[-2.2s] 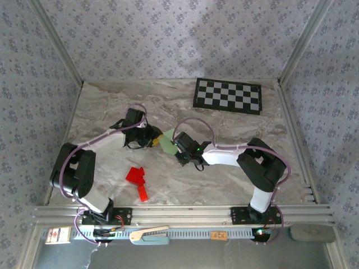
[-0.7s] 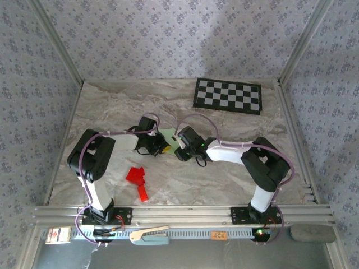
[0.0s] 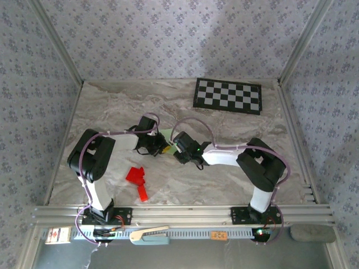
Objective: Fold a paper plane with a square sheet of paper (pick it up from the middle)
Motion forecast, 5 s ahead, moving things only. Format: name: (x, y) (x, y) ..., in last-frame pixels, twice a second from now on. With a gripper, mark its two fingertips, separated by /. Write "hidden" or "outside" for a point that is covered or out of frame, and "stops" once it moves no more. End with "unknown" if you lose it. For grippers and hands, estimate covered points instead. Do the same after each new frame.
robot's right gripper: (179, 154)/(185, 148) (181, 153)/(183, 151) (181, 154)/(183, 153) stops

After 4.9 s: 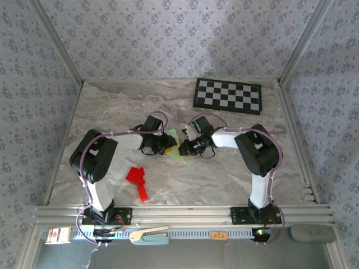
robot's left gripper: (171, 150)/(176, 146) (171, 150)/(175, 146) (171, 150)/(175, 146) (171, 150)/(176, 146) (171, 151)/(176, 147) (171, 151)/(176, 146) (171, 147)/(177, 143) (172, 142)/(174, 140) (178, 144)/(179, 143) stops

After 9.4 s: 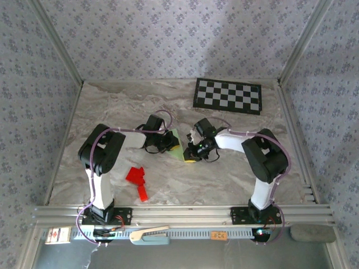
robot's left gripper: (178, 146)/(179, 146) (179, 146)/(179, 145) (177, 147)/(179, 146) (175, 146)/(176, 146) (169, 142)/(170, 141) (162, 137)/(163, 137) (149, 127)/(150, 126) (167, 134)/(168, 133) (167, 137)/(168, 137) stops
robot's right gripper: (184, 160)/(186, 160) (182, 155)/(184, 155) (184, 156)/(185, 156) (184, 156)/(185, 156) (185, 156)/(186, 156) (185, 156)/(186, 156) (185, 156)/(186, 156) (185, 155)/(186, 156) (185, 155)/(186, 156) (179, 143)/(180, 143) (175, 145)/(175, 145)

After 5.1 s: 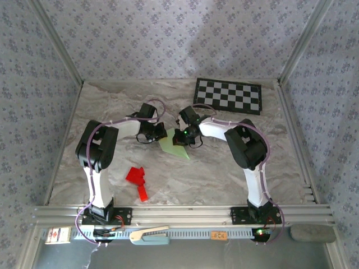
light green folded paper: (173, 143) (172, 143) (171, 143) (170, 143) (169, 142) (169, 142) (168, 141) (169, 131) (169, 123) (169, 117) (169, 117)
robot's left gripper: (166, 137)/(166, 137) (168, 136)/(169, 135) (167, 138)/(167, 138) (166, 138)/(167, 137) (157, 120)/(163, 115) (141, 133)/(148, 126) (143, 132)/(150, 124) (154, 133)/(161, 124) (167, 124)/(171, 118) (171, 117)/(172, 114) (171, 117)/(171, 116)
robot's right gripper: (175, 144)/(175, 144) (173, 144)/(174, 144) (178, 148)/(178, 148) (188, 158)/(188, 158) (182, 139)/(188, 139) (174, 134)/(178, 134) (173, 135)/(174, 135) (174, 123)/(174, 123) (174, 115)/(174, 115) (176, 111)/(176, 111) (176, 110)/(176, 112)

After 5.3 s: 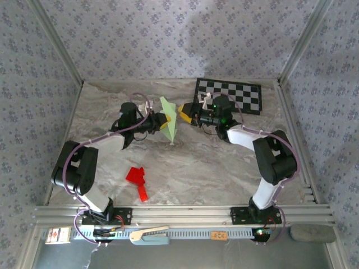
light green folded paper: (168, 119) (159, 120) (153, 127) (159, 131) (163, 133) (166, 133) (168, 134) (168, 134) (177, 138) (184, 140) (184, 140)
robot's left gripper: (170, 120)/(170, 119) (161, 119)/(163, 118) (158, 129)/(160, 130) (161, 133)/(164, 135) (170, 138)/(178, 138) (169, 134)/(174, 134) (160, 136)/(162, 135) (160, 138)/(161, 137) (178, 143)/(179, 143) stops
robot's right gripper: (179, 109)/(181, 114) (199, 116)/(206, 119) (212, 126)/(220, 129) (213, 128)/(222, 131) (215, 127)/(223, 131) (214, 127)/(223, 131) (213, 128)/(222, 132) (210, 130)/(219, 133) (200, 136)/(206, 139) (186, 134)/(188, 135) (187, 137)/(189, 138)

